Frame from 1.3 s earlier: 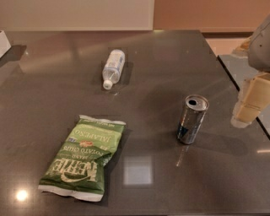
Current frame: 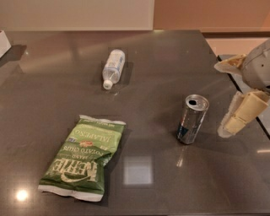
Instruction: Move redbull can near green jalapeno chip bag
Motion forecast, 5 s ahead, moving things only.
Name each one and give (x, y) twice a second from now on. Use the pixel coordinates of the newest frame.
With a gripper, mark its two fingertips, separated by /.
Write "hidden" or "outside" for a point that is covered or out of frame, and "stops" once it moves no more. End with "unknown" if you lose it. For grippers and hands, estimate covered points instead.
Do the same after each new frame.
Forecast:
silver and blue Red Bull can: (192, 120) (192, 120) (192, 120) (192, 120) (192, 120) (190, 117) (181, 116) (166, 118) (149, 121) (140, 124) (135, 125)
robot gripper: (216, 67)/(221, 133) (206, 71)/(212, 134) (201, 76)/(207, 137) (198, 80)/(203, 137) (192, 86)/(197, 134) (188, 94)/(189, 123) (179, 96)/(179, 120) (164, 97)/(164, 122) (146, 101)/(147, 125) (138, 103)/(138, 128) (132, 105)/(132, 130)

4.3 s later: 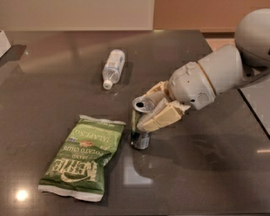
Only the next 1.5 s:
silver and blue Red Bull can: (142, 123) (137, 124) (135, 124) (134, 124)
robot gripper: (139, 103)/(140, 127) (134, 104)/(134, 129) (132, 104)/(132, 129) (131, 104)/(131, 129)

